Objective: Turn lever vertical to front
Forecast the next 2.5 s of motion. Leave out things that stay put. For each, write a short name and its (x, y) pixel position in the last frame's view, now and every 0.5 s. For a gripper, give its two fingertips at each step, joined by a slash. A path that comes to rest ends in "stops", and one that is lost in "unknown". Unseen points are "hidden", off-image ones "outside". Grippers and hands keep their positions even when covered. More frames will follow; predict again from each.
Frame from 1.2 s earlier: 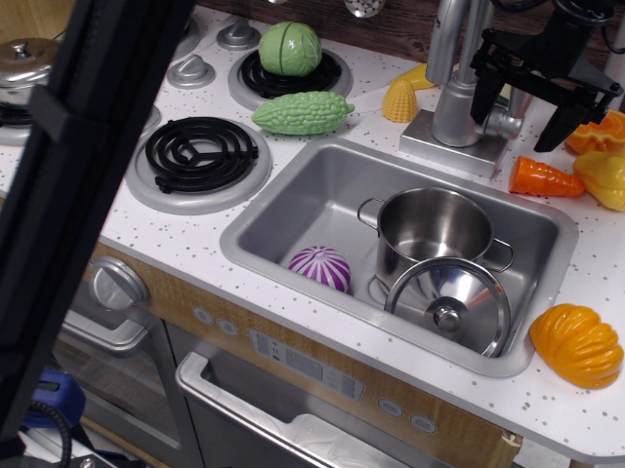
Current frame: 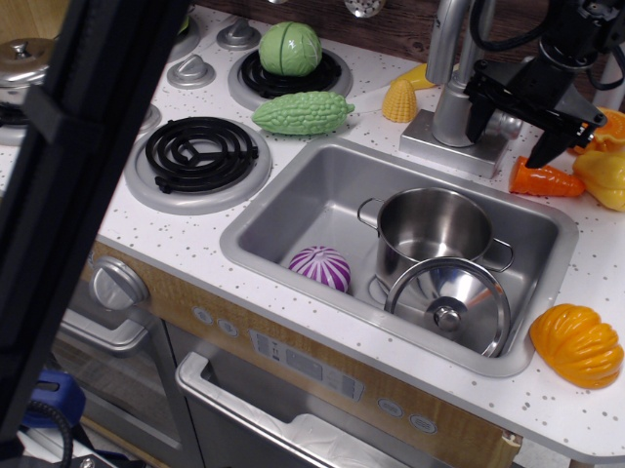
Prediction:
silver faucet lever: (519, 99) (519, 99) (519, 99) (518, 100) (512, 111) (508, 121)
black robot gripper: (472, 140)/(530, 167) (479, 109)/(536, 135) (496, 80)/(546, 104) (508, 77)/(543, 92) (500, 102)/(532, 112) (492, 120)/(524, 128)

